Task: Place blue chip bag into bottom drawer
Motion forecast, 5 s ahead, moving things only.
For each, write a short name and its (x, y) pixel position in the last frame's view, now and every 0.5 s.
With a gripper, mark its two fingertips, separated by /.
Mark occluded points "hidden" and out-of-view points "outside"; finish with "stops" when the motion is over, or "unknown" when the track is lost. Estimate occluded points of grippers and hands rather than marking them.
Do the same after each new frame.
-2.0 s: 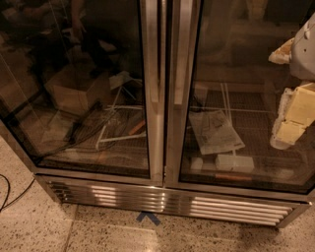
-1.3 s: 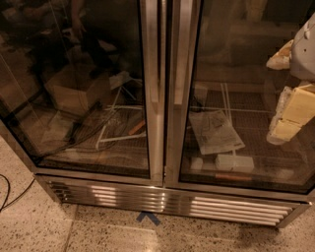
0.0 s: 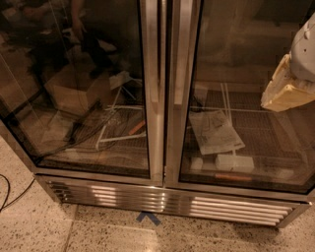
robot gripper: (262, 99)/(263, 106) (262, 99)/(263, 106) (266, 79)/(270, 126) (269, 63)/(275, 142) (265, 74)/(269, 133) (263, 84)/(264, 124) (262, 92)/(263, 115) (262, 97)/(262, 110) (262, 95)/(262, 112) (262, 99)/(262, 105) (262, 99)/(263, 106)

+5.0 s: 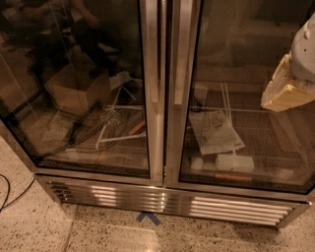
robot gripper: (262, 99)/(263, 106) (262, 99)/(263, 106) (262, 99)/(262, 105) (264, 78)/(268, 131) (270, 58)/(277, 145) (277, 54)/(282, 147) outside outside outside outside outside

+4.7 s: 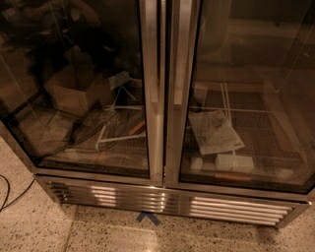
robot gripper: outside (288, 27)/(294, 133) (270, 26)/(283, 119) (250, 24)/(271, 104) (247, 33)/(266, 118) (242, 53)/(258, 141) (231, 82)/(248, 167) (222, 92)/(237, 177) (228, 77)/(245, 168) (240, 51)/(261, 152) (259, 17)/(288, 134)

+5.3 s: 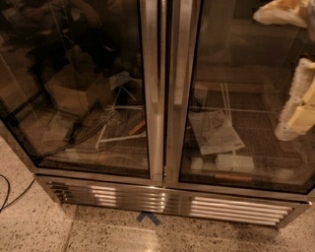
robot gripper: (254, 17)/(282, 136) (242, 24)/(272, 140) (225, 32)/(264, 147) (230, 29)/(270, 142) (243, 27)/(280, 136) (261, 27)/(292, 131) (280, 27)/(304, 125) (273, 24)/(297, 124) (260, 29)/(287, 126) (243, 38)/(273, 132) (223, 50)/(254, 144)

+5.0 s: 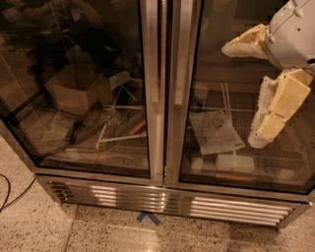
robot gripper: (223, 50)/(254, 144) (220, 74)/(235, 123) (217, 86)/(223, 110) (215, 92)/(216, 103) (207, 92)/(207, 98) (197, 88)/(197, 94) (188, 85)/(187, 91) (186, 83)/(185, 89) (182, 81)/(181, 86) (180, 78)/(178, 82) (177, 75)/(175, 78)

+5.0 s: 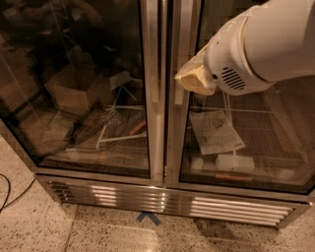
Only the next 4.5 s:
robot gripper: (177, 75)/(175, 78) (171, 70)/(169, 73) (165, 64)/(163, 67) (160, 59)/(157, 62) (157, 52)/(155, 54) (160, 51)/(158, 53) (163, 49)/(161, 52) (164, 48)/(162, 50) (160, 44)/(158, 47) (156, 41)/(154, 44)

